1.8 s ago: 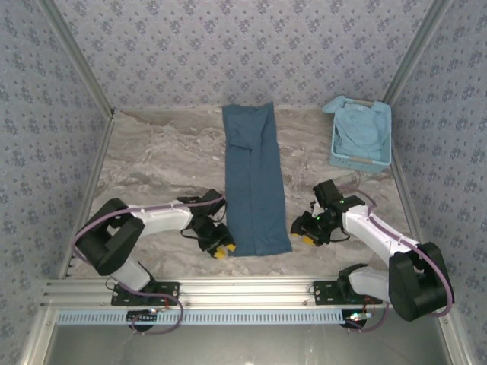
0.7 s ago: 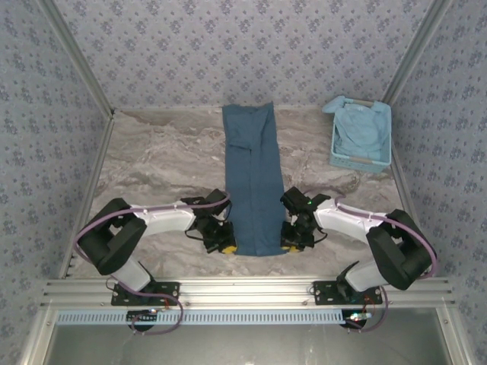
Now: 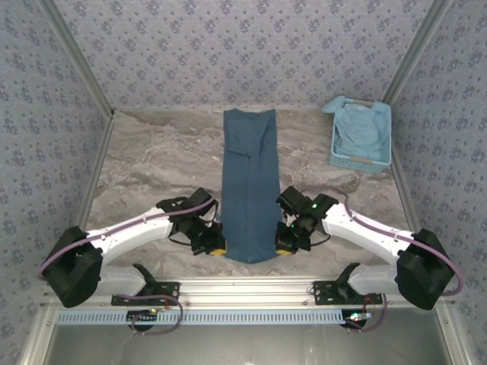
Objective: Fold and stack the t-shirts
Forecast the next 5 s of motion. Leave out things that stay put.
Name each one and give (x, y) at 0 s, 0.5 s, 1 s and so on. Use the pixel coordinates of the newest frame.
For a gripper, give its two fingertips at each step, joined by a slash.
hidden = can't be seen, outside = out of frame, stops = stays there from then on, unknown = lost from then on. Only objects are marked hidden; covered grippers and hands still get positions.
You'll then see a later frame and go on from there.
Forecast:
dark blue t-shirt: (250, 186) (250, 176) (250, 167) (250, 157) (250, 157) (250, 157) (250, 157) (250, 165) (251, 189) (251, 205) (250, 200)
robot's left gripper: (224, 252)/(224, 252) (227, 203)/(227, 203) (230, 160)/(230, 160) (221, 167)/(231, 158) (219, 207)/(228, 197) (227, 197)/(227, 196) (227, 196)/(227, 196) (225, 201)/(225, 201) (222, 234)/(222, 234) (226, 211)/(226, 211) (229, 171)/(230, 170)
robot's right gripper: (279, 252)/(280, 252) (275, 206)/(275, 206) (274, 166)/(274, 166) (272, 156)/(282, 161) (273, 199)/(282, 206) (272, 197)/(280, 203) (273, 199)/(279, 204) (275, 201)/(275, 202) (281, 232)/(281, 232) (284, 212)/(284, 213) (279, 177)/(280, 177)

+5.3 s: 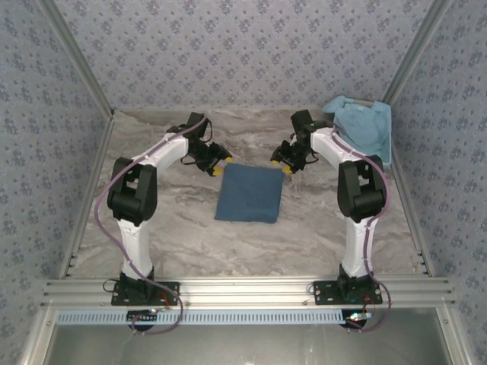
dark blue t-shirt: (250, 194) (250, 194) (250, 194) (250, 194) (226, 184) (194, 171) (157, 154) (147, 147) (147, 147) stops
robot's left gripper: (222, 171)/(230, 162) (237, 191)/(243, 186) (237, 196)/(243, 191) (261, 189)/(273, 188) (265, 204)/(276, 208) (226, 187)/(235, 189) (173, 151)/(182, 151) (162, 144)/(178, 145) (154, 175)/(161, 161) (138, 172)/(139, 163) (129, 161)/(132, 152)
robot's right gripper: (274, 163)/(283, 170) (269, 198)/(270, 199) (271, 212)/(273, 214) (302, 177)/(309, 184) (319, 188)/(327, 197) (319, 191)/(326, 199) (319, 192)/(326, 201) (315, 190)/(322, 199) (307, 181)/(314, 190) (305, 179)/(312, 188) (303, 181)/(311, 190)

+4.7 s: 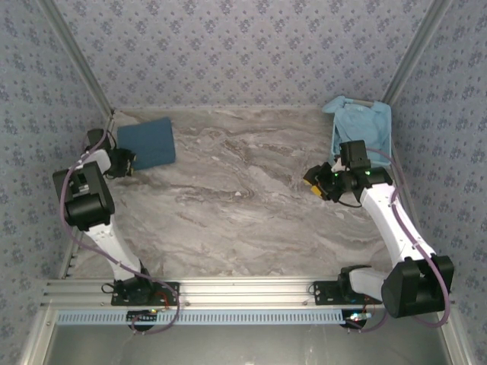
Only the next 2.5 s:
robot's left gripper: (132, 168)/(134, 160) (127, 161)/(132, 148) (131, 181)/(143, 158) (117, 203)/(143, 188) (126, 190)/(151, 182) (134, 179)/(159, 174)
robot's right gripper: (305, 180)/(312, 189) (302, 182)/(310, 190) (305, 180)/(324, 197) (338, 194)/(365, 205) (331, 180)/(358, 185) (331, 171)/(357, 175)

